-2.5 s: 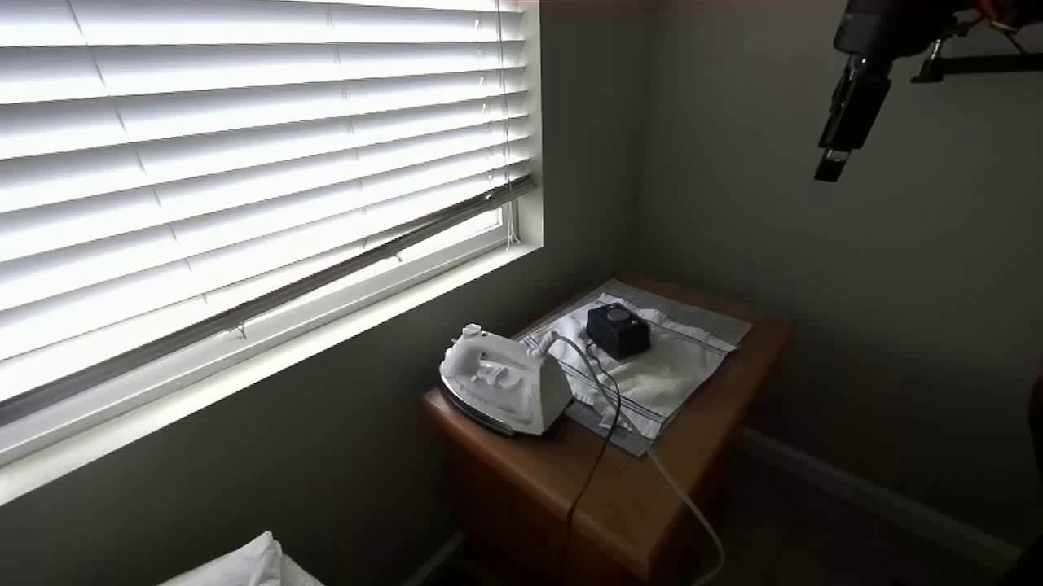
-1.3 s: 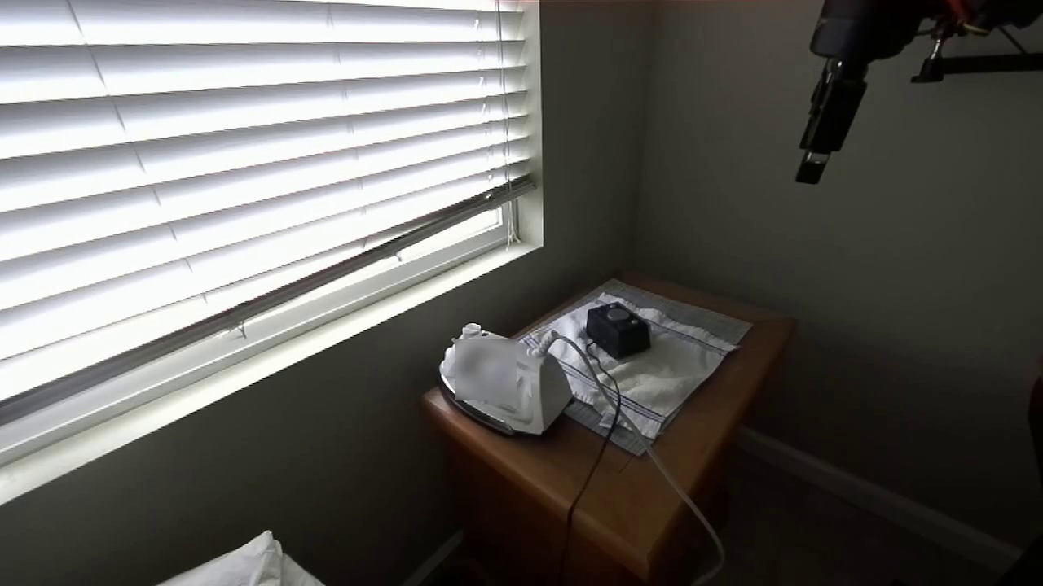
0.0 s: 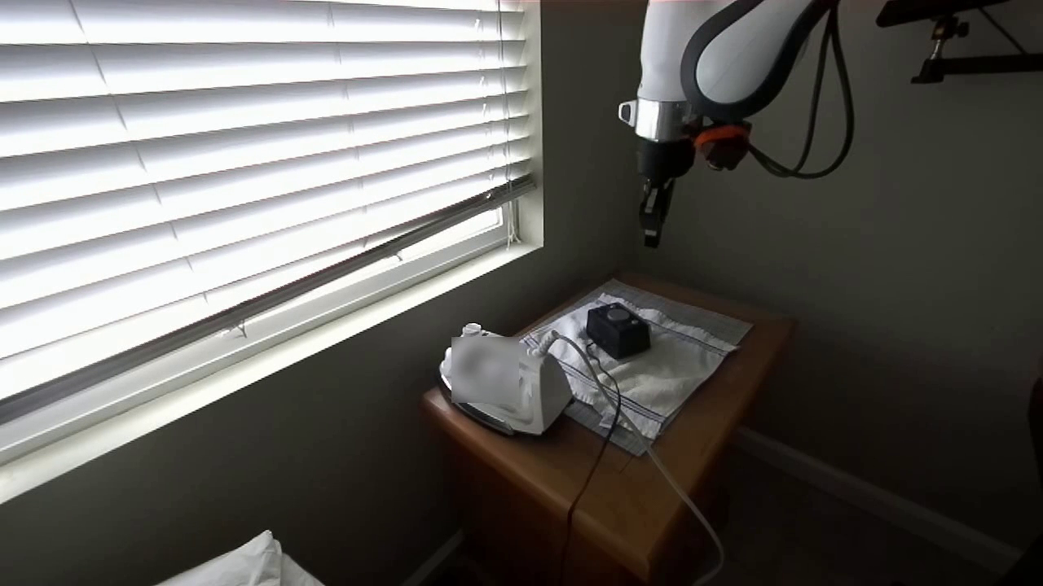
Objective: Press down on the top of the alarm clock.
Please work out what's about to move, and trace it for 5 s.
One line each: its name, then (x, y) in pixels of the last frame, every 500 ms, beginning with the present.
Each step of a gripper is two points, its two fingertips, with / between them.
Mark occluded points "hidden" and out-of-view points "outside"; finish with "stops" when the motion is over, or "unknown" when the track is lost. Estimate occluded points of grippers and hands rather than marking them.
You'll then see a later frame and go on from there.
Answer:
gripper: (652, 246)/(652, 247) (645, 250)/(645, 250) (645, 250)/(645, 250) (644, 252)/(644, 252) (639, 267)/(639, 267) (627, 284)/(627, 285) (632, 298)/(632, 298) (629, 305)/(629, 305) stops

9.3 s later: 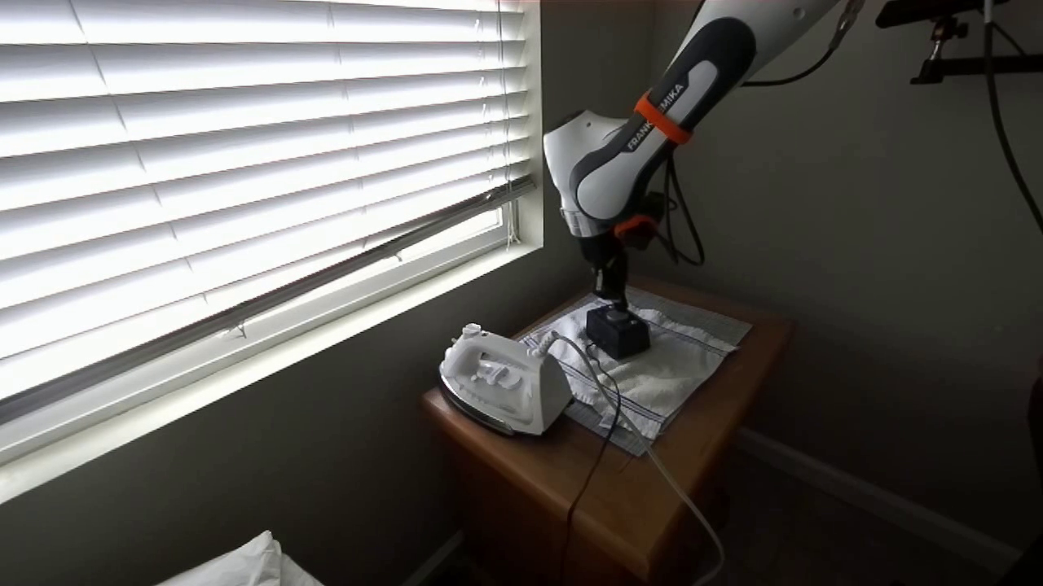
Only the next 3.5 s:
gripper: (624, 309)/(623, 309) (619, 309)/(618, 310) (619, 306)/(618, 307) (615, 283)/(615, 283) (631, 259)/(628, 268) (665, 237)/(663, 249) (674, 231)/(674, 241) (675, 232)/(675, 242)

